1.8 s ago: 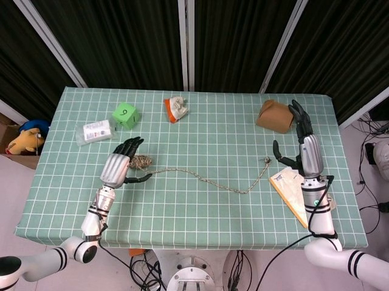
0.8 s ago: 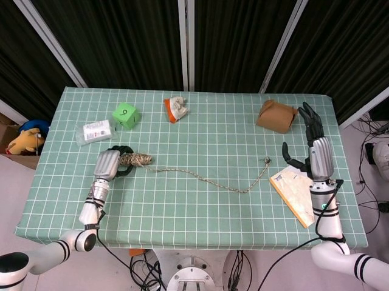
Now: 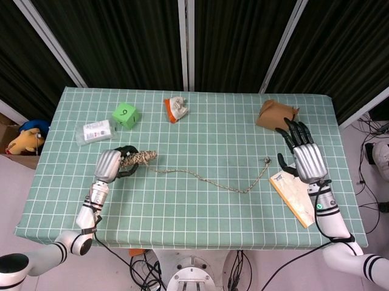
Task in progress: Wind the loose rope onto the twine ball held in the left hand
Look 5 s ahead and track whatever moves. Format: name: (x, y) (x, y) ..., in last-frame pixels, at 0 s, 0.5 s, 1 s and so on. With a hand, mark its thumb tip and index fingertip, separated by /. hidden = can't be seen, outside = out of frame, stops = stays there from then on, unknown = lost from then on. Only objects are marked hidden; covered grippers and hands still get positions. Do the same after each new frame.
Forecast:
twine ball with loose rope: (139, 158) (143, 160) (144, 162) (144, 162) (143, 162) (143, 162) (143, 162) (143, 162) (153, 165) (186, 178) (201, 177)
left robot hand: (138, 164)/(137, 153) (141, 166)/(142, 155) (143, 168)/(144, 157) (143, 168)/(143, 157) (143, 168)/(143, 157) (143, 168)/(143, 158) (142, 168)/(143, 158) (142, 168)/(143, 157) (151, 171)/(152, 160) (182, 184)/(186, 172) (199, 183)/(204, 171)
right robot hand: (279, 153)/(276, 129) (279, 166)/(271, 148) (272, 169)/(265, 156) (269, 168)/(266, 160) (268, 167)/(266, 162) (268, 167)/(268, 164) (267, 166)/(268, 163) (267, 161)/(268, 158) (260, 154)/(262, 152) (233, 134)/(235, 131) (191, 108)/(194, 105)

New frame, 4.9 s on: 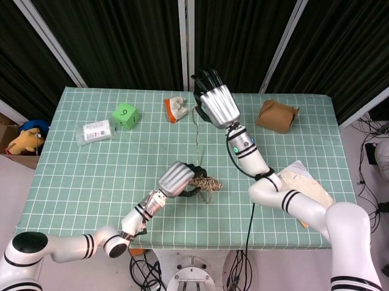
twine ball with loose rope: (202, 182) (196, 156) (176, 143) (166, 137) (153, 129) (140, 120) (146, 117) (170, 138) (198, 166) (200, 158) (188, 139)
left robot hand: (200, 189)/(205, 176) (194, 162)/(197, 150) (176, 149)/(175, 138) (166, 143)/(163, 132) (154, 135)/(149, 125) (142, 126)/(135, 118) (145, 125)/(141, 115) (166, 146)/(166, 134) (193, 172)/(197, 160) (196, 164)/(197, 152) (186, 146)/(183, 134)
right robot hand: (196, 108)/(198, 105) (173, 107)/(176, 104) (186, 107)/(189, 104) (187, 115)/(190, 111) (198, 130)/(202, 126) (226, 147)/(230, 144) (251, 161)/(255, 158) (250, 149)/(253, 147) (213, 132)/(216, 129) (190, 127)/(193, 125) (182, 129)/(185, 126)

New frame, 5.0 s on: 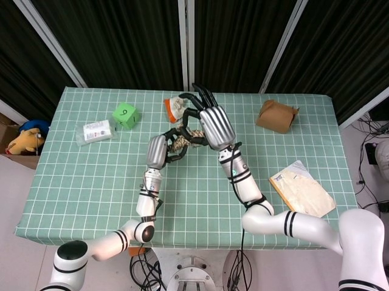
twine ball with loose rope: (188, 139) (175, 132) (165, 119) (152, 112) (166, 125) (186, 147) (200, 164) (198, 158) (193, 147) (185, 130) (175, 116)
left robot hand: (186, 146)/(183, 134) (176, 141)/(173, 127) (163, 127)/(160, 117) (152, 120)/(147, 109) (163, 133)/(161, 120) (182, 154)/(183, 141) (196, 171)/(199, 159) (197, 163)/(197, 151) (196, 153)/(193, 141) (185, 140)/(181, 126) (174, 123)/(170, 113)
right robot hand: (182, 129)/(185, 126) (181, 142)/(184, 139) (208, 165)/(212, 163) (242, 167)/(245, 165) (247, 161)/(250, 159) (228, 149)/(231, 147) (203, 135)/(206, 133) (188, 139)/(191, 136) (181, 150)/(183, 146) (180, 163)/(183, 160) (207, 170)/(210, 167)

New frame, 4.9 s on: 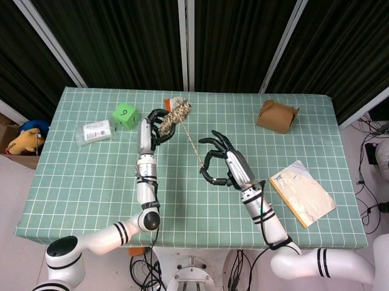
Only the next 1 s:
right robot hand: (202, 170)/(205, 167) (225, 170)/(228, 167) (229, 167)/(232, 164)

